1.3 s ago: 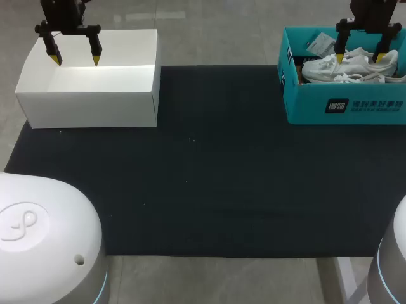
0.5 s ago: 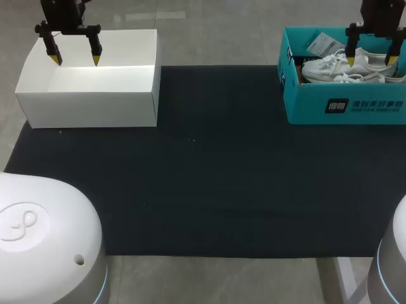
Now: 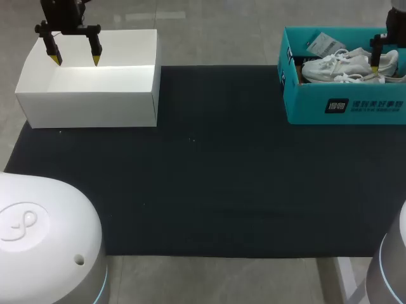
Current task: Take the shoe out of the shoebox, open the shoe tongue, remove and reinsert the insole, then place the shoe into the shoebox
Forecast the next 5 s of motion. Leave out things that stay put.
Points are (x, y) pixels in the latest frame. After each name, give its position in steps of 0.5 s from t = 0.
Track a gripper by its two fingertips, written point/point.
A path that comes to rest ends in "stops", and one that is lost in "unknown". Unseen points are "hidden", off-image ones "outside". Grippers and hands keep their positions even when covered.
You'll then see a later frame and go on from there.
white sneaker: (358, 92) (358, 92) (358, 92) (358, 92) (359, 87) (359, 83) (360, 75) (362, 65) (365, 59) (367, 54) (352, 53)
right gripper: (374, 76)/(405, 76) (380, 79)/(405, 79) (385, 82)/(405, 82) (391, 85)/(405, 85) (397, 87)/(405, 88) (402, 90)/(405, 90) (405, 84)/(405, 84) (405, 73)/(405, 73) (405, 64)/(405, 64) (405, 57)/(405, 57) (399, 55)/(403, 55)

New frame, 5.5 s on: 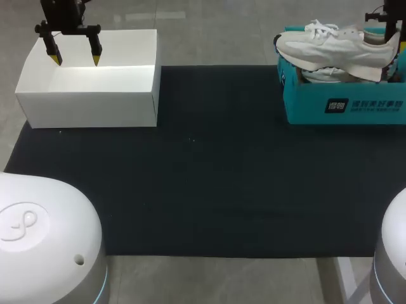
white sneaker: (338, 52) (313, 74) (299, 83) (293, 85) (293, 85) (285, 94) (265, 116) (248, 130) (234, 145) (230, 159) (228, 163)
right gripper: (392, 53)/(401, 53) (368, 71)/(378, 72) (354, 79)/(365, 80) (348, 80)/(358, 81) (348, 80)/(358, 81) (340, 88)/(350, 89) (320, 109)/(329, 111) (300, 123)/(309, 124) (286, 136)/(294, 138) (280, 149)/(288, 151) (273, 148)/(290, 147)

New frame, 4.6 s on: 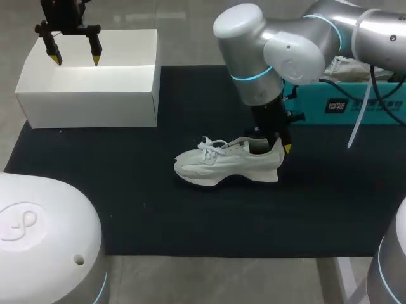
right gripper: (279, 152)/(287, 153) (271, 147)/(291, 146) (264, 143)/(295, 139) (257, 136)/(293, 125) (256, 129)/(289, 110) (259, 131)/(289, 110) (265, 133)/(286, 108) (277, 133)/(285, 104) (288, 135)/(284, 104) (289, 146)/(286, 117) (291, 158)/(289, 130)

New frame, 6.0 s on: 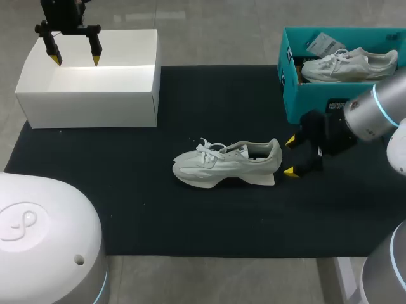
left gripper: (60, 65)/(96, 66) (60, 65)/(96, 66) (60, 65)/(96, 66) (60, 65)/(96, 66) (60, 65)/(96, 66) (60, 65)/(96, 66) (60, 65)/(96, 66) (60, 65)/(96, 66) (60, 65)/(96, 66) (81, 85)/(120, 87) (103, 105)/(143, 107)
right gripper: (284, 172)/(285, 144) (279, 174)/(281, 147) (271, 175)/(274, 148) (264, 177)/(267, 150) (260, 178)/(264, 152) stops

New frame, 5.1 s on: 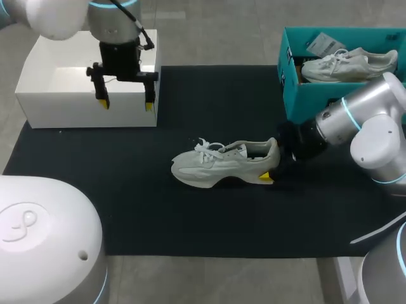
left gripper: (107, 109)/(148, 111) (148, 120)/(187, 125) (188, 130)/(226, 139) (216, 139)/(253, 148) (218, 148)/(254, 156) (211, 148)/(233, 151) (199, 149)/(213, 152) (186, 151)/(193, 152) (177, 152)/(184, 154) (175, 140)/(199, 146) (177, 121)/(201, 143)

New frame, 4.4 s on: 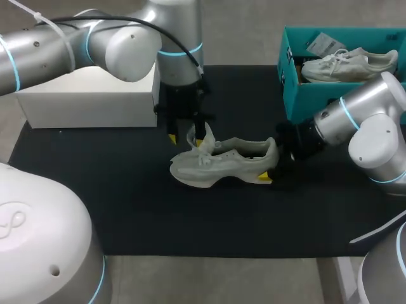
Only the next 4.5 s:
left gripper: (175, 144)/(198, 148) (174, 122)/(202, 142) (191, 120)/(203, 145) (219, 129)/(220, 146) (237, 140)/(222, 150) (245, 146)/(227, 155) (246, 151)/(229, 161) (247, 159)/(238, 169) (243, 162)/(238, 173) (235, 162)/(231, 173)

